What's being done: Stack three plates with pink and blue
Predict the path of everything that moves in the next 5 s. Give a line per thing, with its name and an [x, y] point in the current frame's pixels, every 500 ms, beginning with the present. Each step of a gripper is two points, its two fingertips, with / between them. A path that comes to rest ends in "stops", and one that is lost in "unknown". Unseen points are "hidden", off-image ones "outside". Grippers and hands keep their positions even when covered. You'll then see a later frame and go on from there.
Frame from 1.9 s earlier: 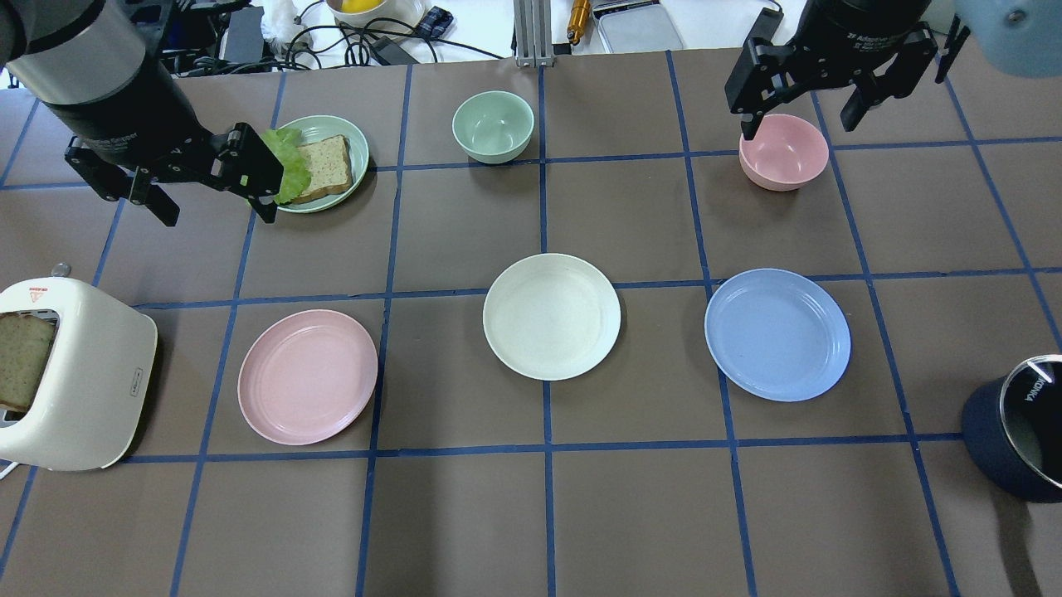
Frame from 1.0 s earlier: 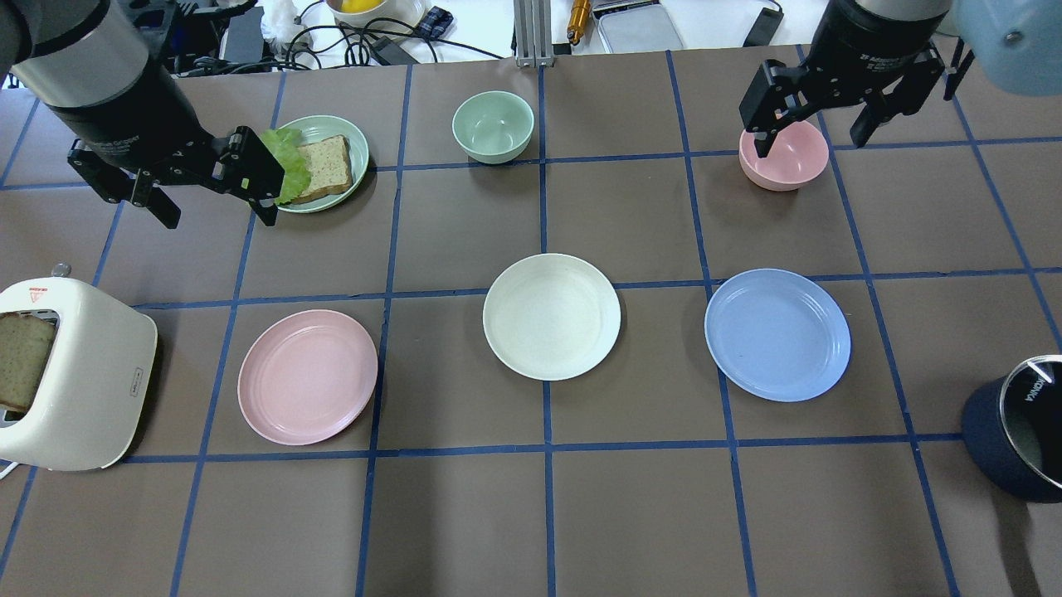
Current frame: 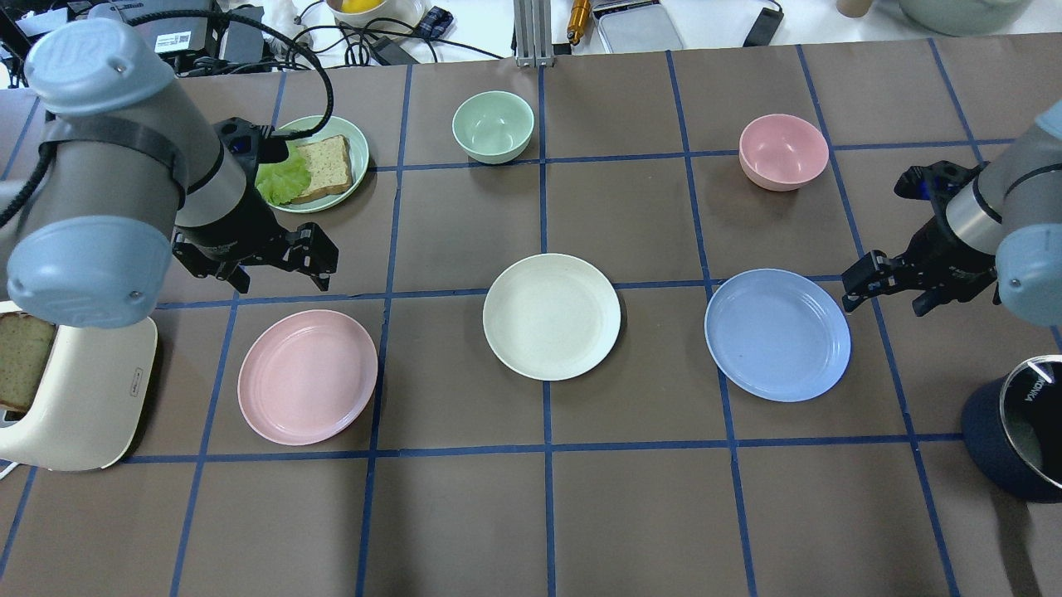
pink plate: [307, 376] [307, 376] [307, 376] [307, 376] [307, 376] [307, 376] [308, 376] [310, 371] [311, 366] [315, 338] [325, 304]
blue plate: [777, 335] [777, 335] [777, 335] [777, 334] [787, 319] [797, 304] [806, 290] [810, 278] [814, 270] [819, 260] [823, 252]
robot's left gripper: [249, 286]/[323, 284] [275, 322]/[344, 316] [296, 348]/[361, 334] [316, 362]/[375, 349] [345, 365]/[395, 357] [357, 366]/[397, 362] [367, 363]/[395, 361] [376, 365]/[387, 364] [379, 365]/[381, 365] [378, 346]/[380, 346] [396, 301]/[398, 301]
robot's right gripper: [844, 303]/[909, 307] [822, 334]/[880, 341] [816, 337]/[873, 342] [820, 341]/[854, 343] [839, 338]/[842, 339] [856, 314]/[859, 314] [873, 286]/[876, 286] [877, 276]/[880, 276] [881, 266]/[884, 266] [888, 254]/[891, 254] [893, 247]/[896, 247]

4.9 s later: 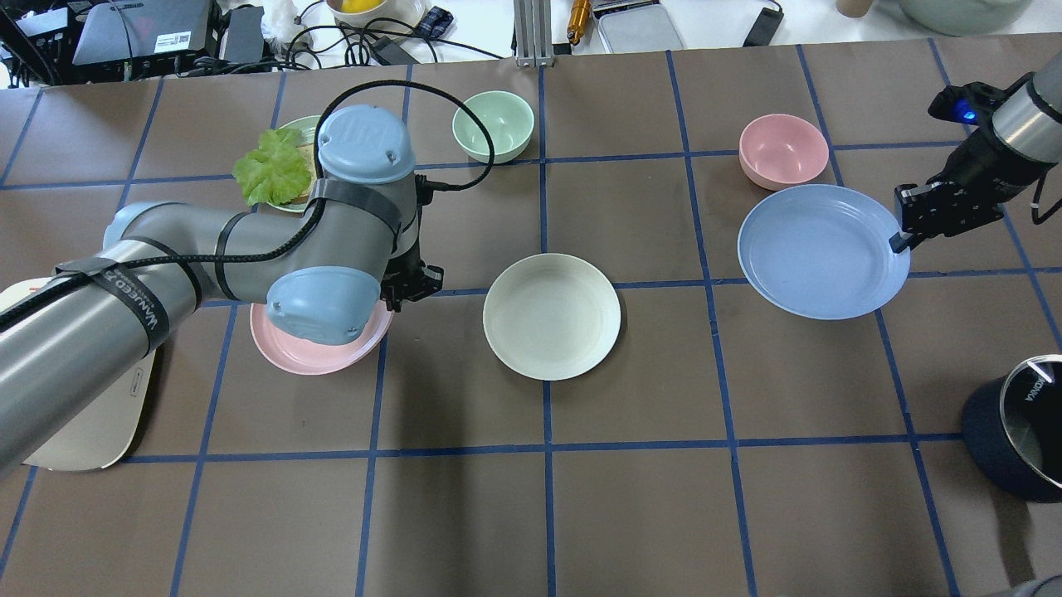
pink plate: [322, 307] [346, 284] [415, 253] [448, 257] [478, 262] [508, 269] [530, 286] [541, 302] [545, 306] stops
blue plate: [823, 252] [826, 249] [839, 241] stops
robot's left gripper: [392, 307]/[395, 307] [434, 267]/[437, 267] [489, 240]/[492, 240] [529, 241]/[532, 241] [549, 254]/[551, 254] [575, 255]/[577, 255] [592, 267]/[594, 267] [602, 276]/[604, 275] stops
robot's right gripper: [893, 247]/[895, 248] [899, 243]/[902, 243] [911, 234]/[914, 234] stops

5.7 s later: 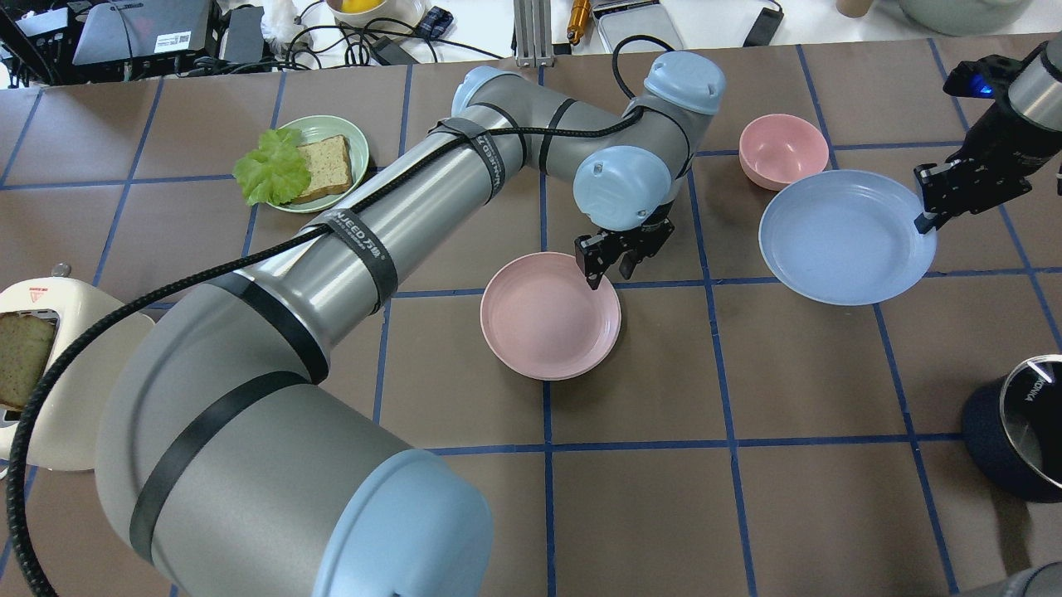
blue plate: [846, 237] [846, 234] [833, 230] [780, 221] [722, 226] [656, 242] [591, 259] [559, 270] [551, 291] [549, 309] [549, 313]
robot's left gripper: [592, 284]/[618, 275] [568, 251]/[625, 235] [512, 188]/[580, 178] [429, 136]/[504, 136] [312, 136]/[387, 146] [271, 160]/[346, 179] [246, 181]/[323, 197] [214, 189]/[296, 193] [211, 193]/[295, 188] stops
robot's right gripper: [919, 228]/[922, 228] [920, 227]/[923, 228] [910, 221]/[913, 221] [854, 209]/[857, 209] [791, 211]/[794, 211] [715, 227]/[718, 227] [646, 251]/[650, 252] [617, 270]/[621, 270] [613, 293]/[616, 293] [600, 295]/[615, 297] [600, 237]/[658, 241]

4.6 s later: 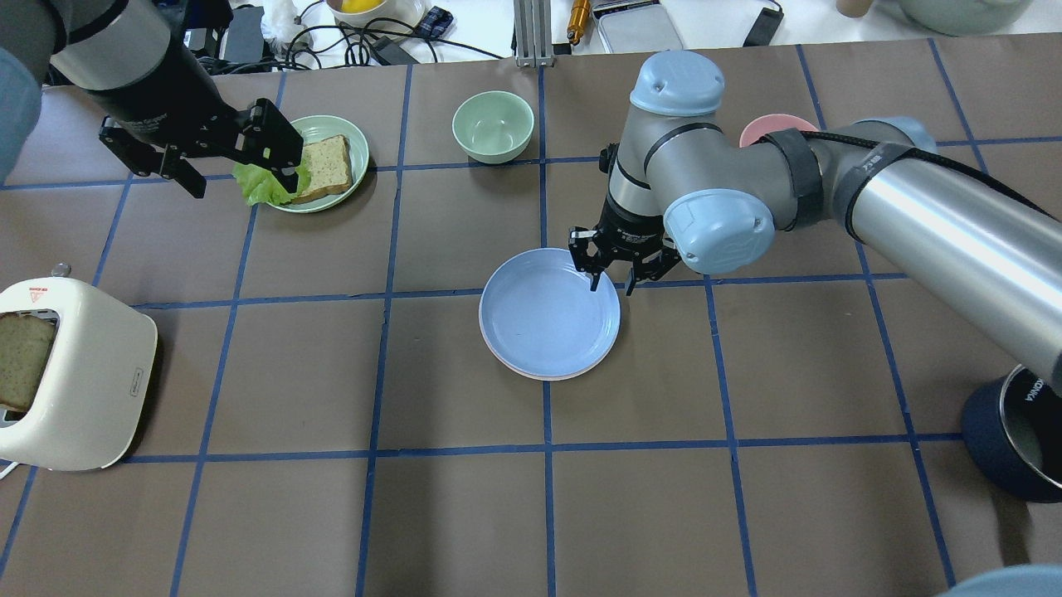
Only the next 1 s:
robot's right gripper: [597, 286]/[622, 289] [612, 211]/[677, 213] [685, 125]/[760, 118]

